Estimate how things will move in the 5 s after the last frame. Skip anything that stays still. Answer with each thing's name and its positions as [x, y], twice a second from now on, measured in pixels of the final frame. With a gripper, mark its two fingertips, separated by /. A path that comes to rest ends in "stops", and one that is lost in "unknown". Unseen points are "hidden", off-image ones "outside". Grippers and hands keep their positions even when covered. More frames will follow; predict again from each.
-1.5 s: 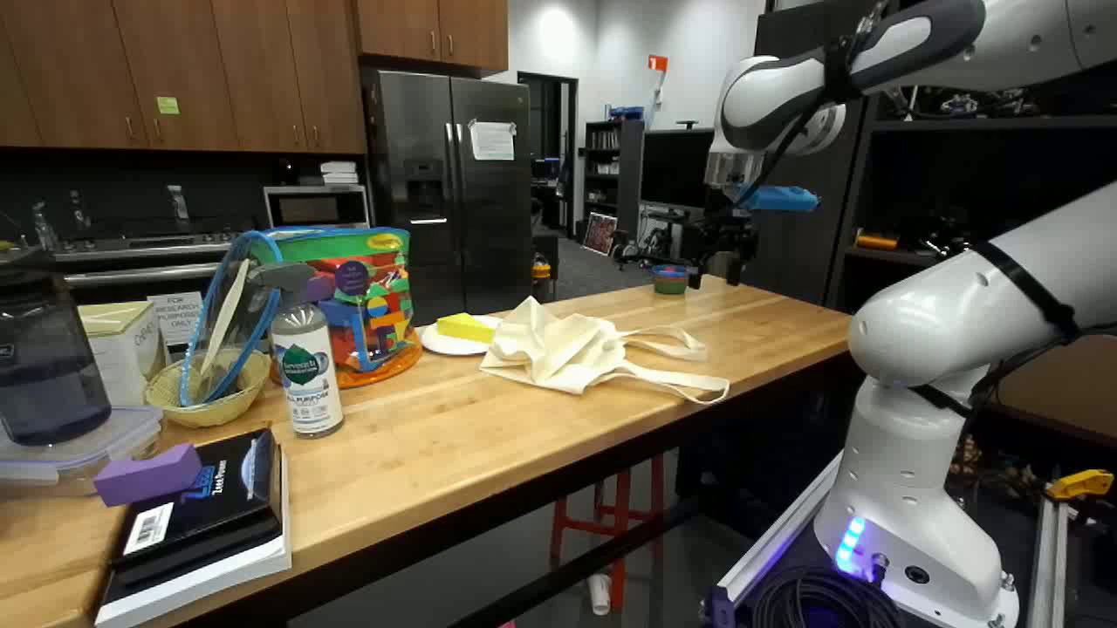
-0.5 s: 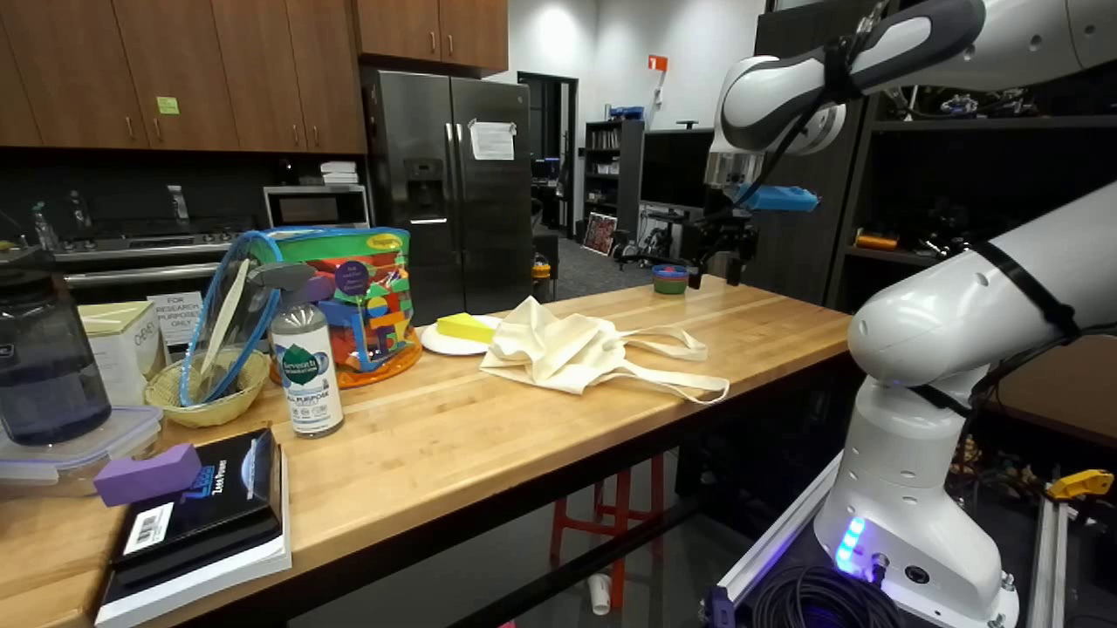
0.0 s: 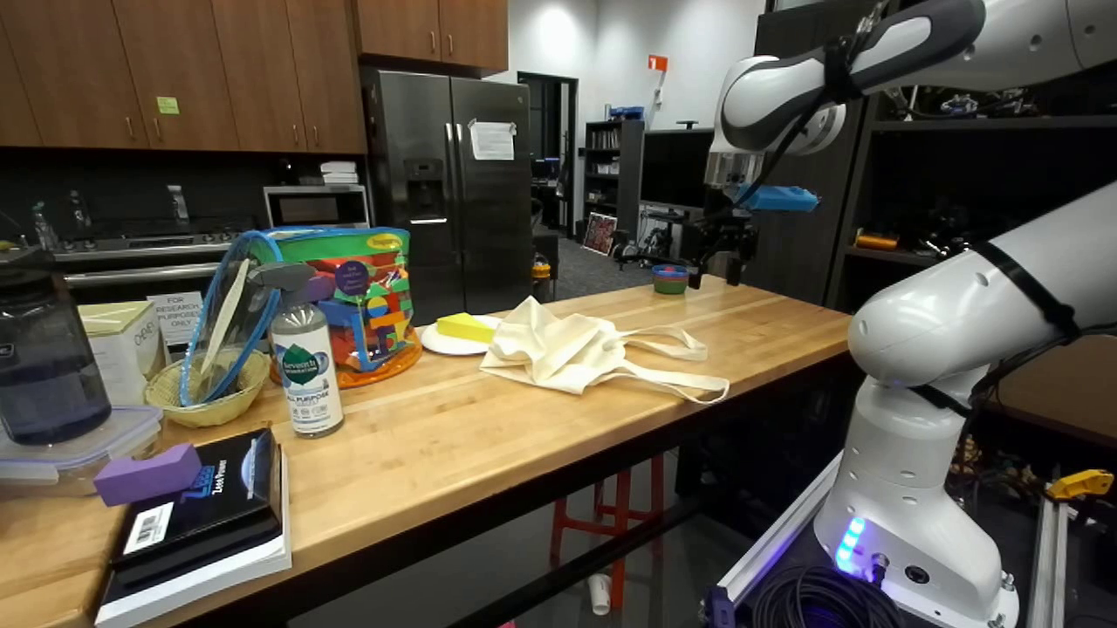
gripper: [730, 287]/[694, 291] [729, 288]/[693, 291] [699, 290]/[666, 296] [641, 284]/[609, 294] [602, 291]/[569, 304] [580, 289]/[548, 304] [563, 291]/[530, 306] [558, 295]/[526, 310] [554, 299]/[523, 314] [552, 311]/[518, 326] [552, 311]/[517, 325]

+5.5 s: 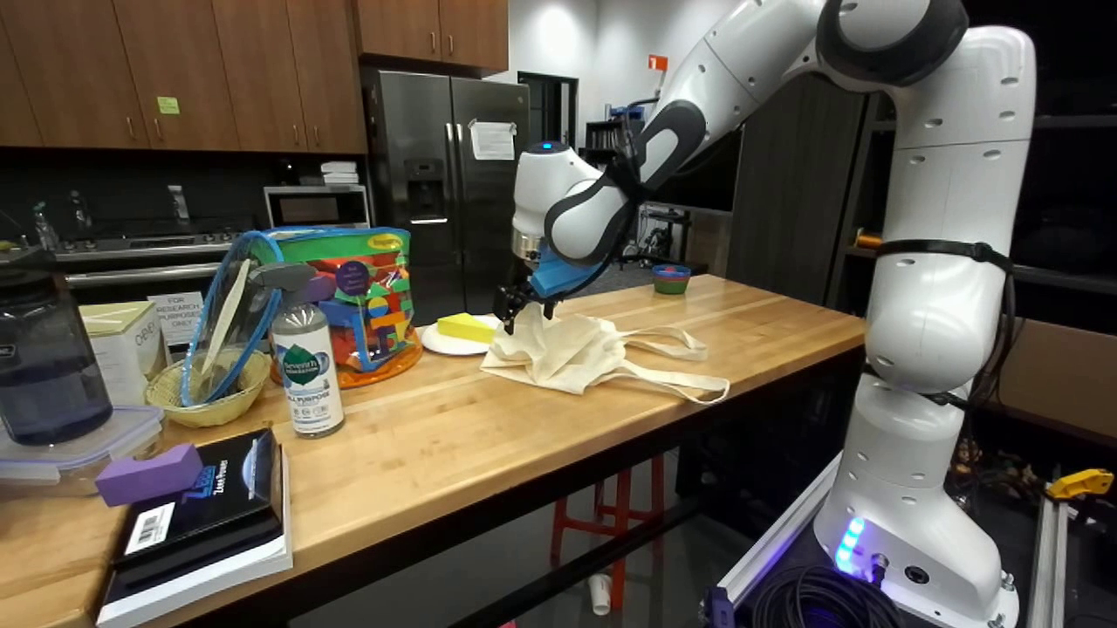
cream canvas tote bag: [567, 351] [567, 351] [567, 351] [567, 351] [563, 353] [563, 353] [583, 344] [606, 333] [599, 334] [591, 335] [569, 350]
gripper: [545, 319]/[510, 333] [544, 322]/[508, 336] [544, 322]/[508, 336] [539, 327]/[511, 338] [520, 332]/[513, 334] [525, 327]/[524, 328] [559, 326]/[558, 326] [600, 322]/[599, 322] [613, 315]/[612, 315] [574, 323]/[573, 323] [536, 354]/[535, 354]

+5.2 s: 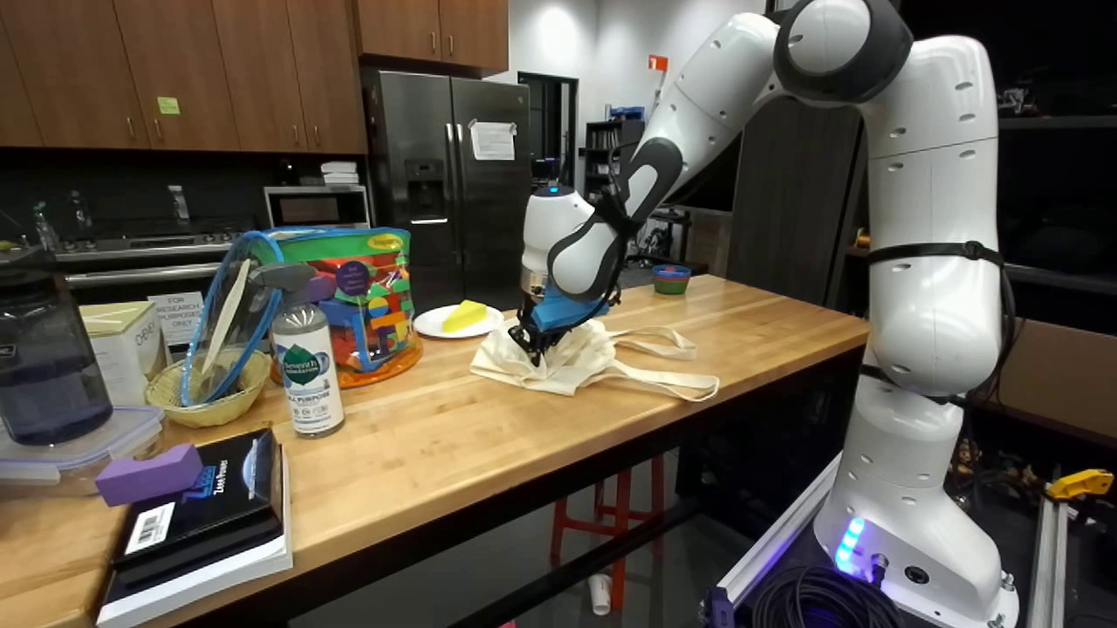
cream canvas tote bag: [558, 358] [572, 362] [593, 354] [606, 343] [605, 332] [617, 323] [623, 323] [604, 327] [576, 339] [561, 348] [550, 356]
gripper: [537, 364]/[536, 364] [558, 374]/[557, 375] [578, 365]/[577, 366] [587, 349]/[586, 349] [578, 317]/[577, 317] [593, 311]/[593, 311] [607, 317]/[606, 317] [576, 315]/[576, 315] [549, 332]/[548, 332] [545, 347]/[544, 347] [522, 343]/[521, 344]

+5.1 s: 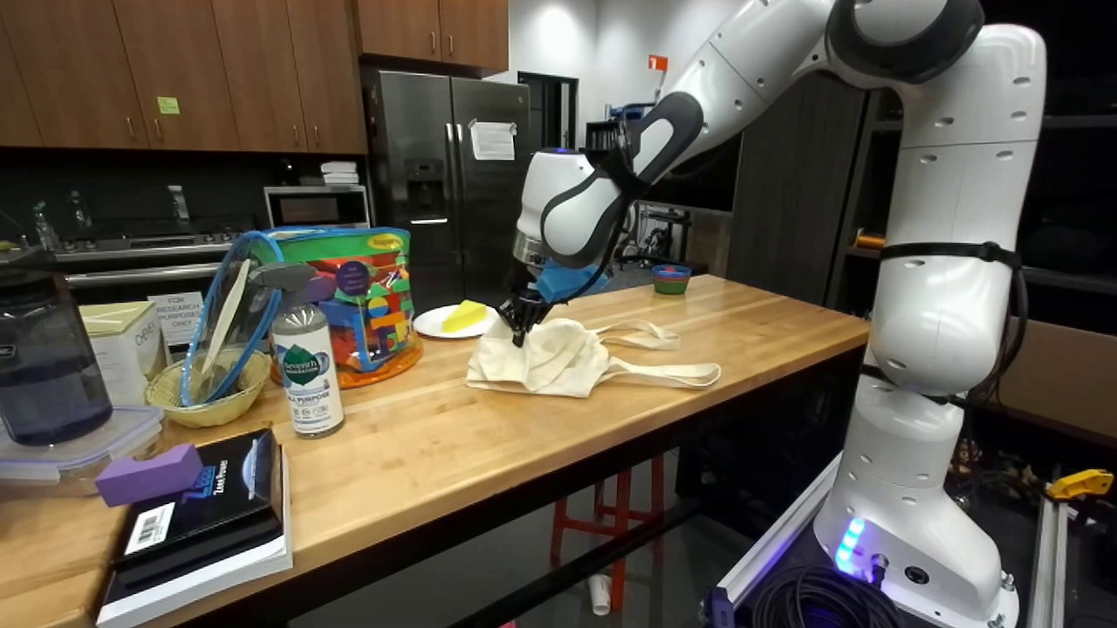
cream canvas tote bag: [548, 358] [537, 369] [548, 361] [583, 343] [609, 333] [621, 329] [632, 325] [632, 327] [629, 335] [621, 346] [591, 374]
gripper: [519, 344]/[518, 345] [508, 356]/[507, 357] [541, 345]/[541, 346] [582, 342]/[582, 342] [604, 337]/[603, 337] [618, 331]/[617, 331] [628, 328]/[627, 328] [626, 332]/[625, 332] [625, 342]/[624, 342] [620, 353]/[619, 354] [597, 379]/[596, 380]

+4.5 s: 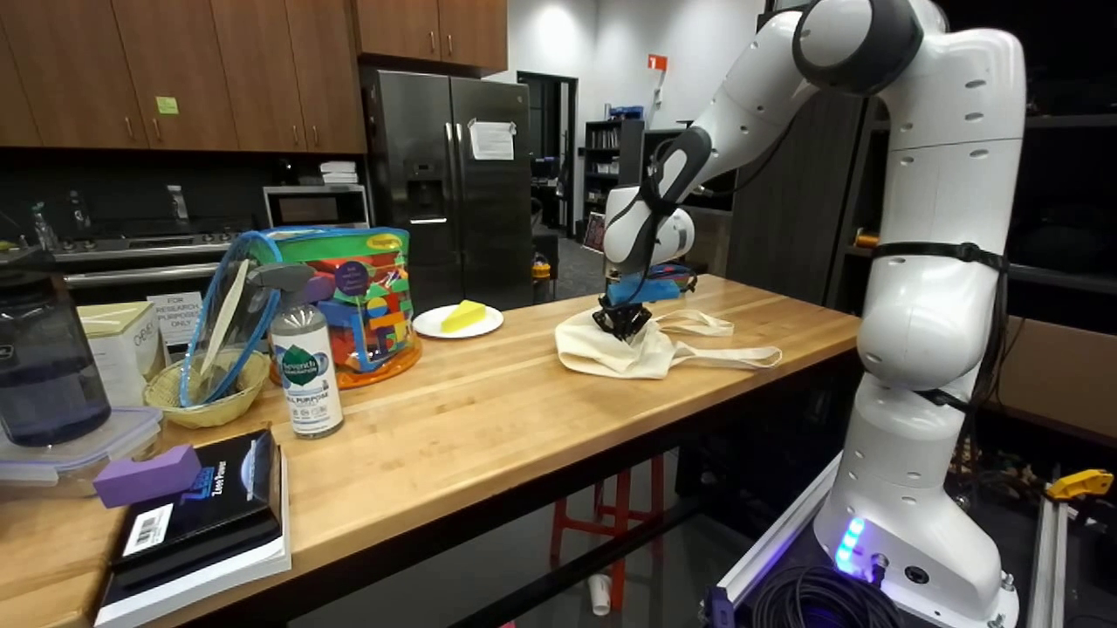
cream canvas tote bag: [623, 344] [593, 372] [562, 388] [545, 378] [557, 356] [579, 347] [585, 343] [592, 337] [590, 338] [574, 347] [565, 362]
gripper: [620, 352]/[619, 352] [599, 377]/[599, 377] [549, 383]/[548, 383] [515, 333]/[513, 334] [535, 302]/[534, 302] [555, 303]/[554, 303] [561, 304]/[560, 304] [579, 290]/[579, 290] [575, 300]/[574, 300] [532, 309]/[531, 309] [518, 328]/[517, 329]

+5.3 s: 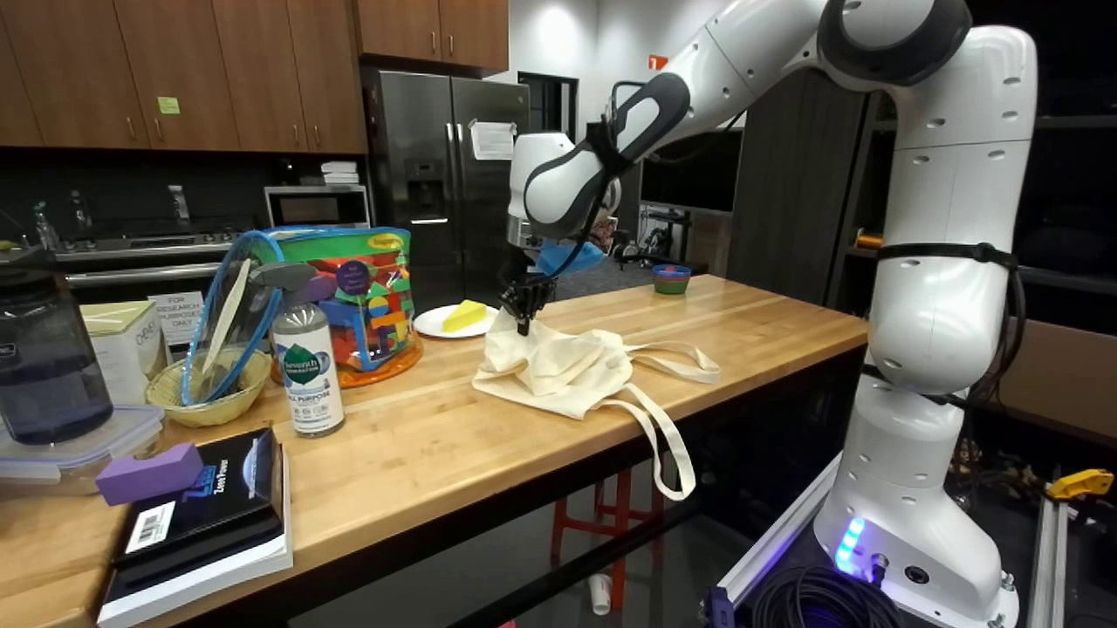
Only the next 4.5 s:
cream canvas tote bag: [558, 372] [579, 366] [605, 359] [632, 351] [642, 346] [611, 350] [576, 363] [550, 379] [541, 394] [561, 384]
gripper: [524, 334]/[523, 334] [553, 332]/[552, 332] [586, 328]/[586, 328] [615, 331]/[614, 331] [627, 333]/[626, 333] [591, 331]/[590, 331] [550, 343]/[549, 343] [522, 359]/[521, 359] [517, 378]/[517, 378] [541, 367]/[540, 367]

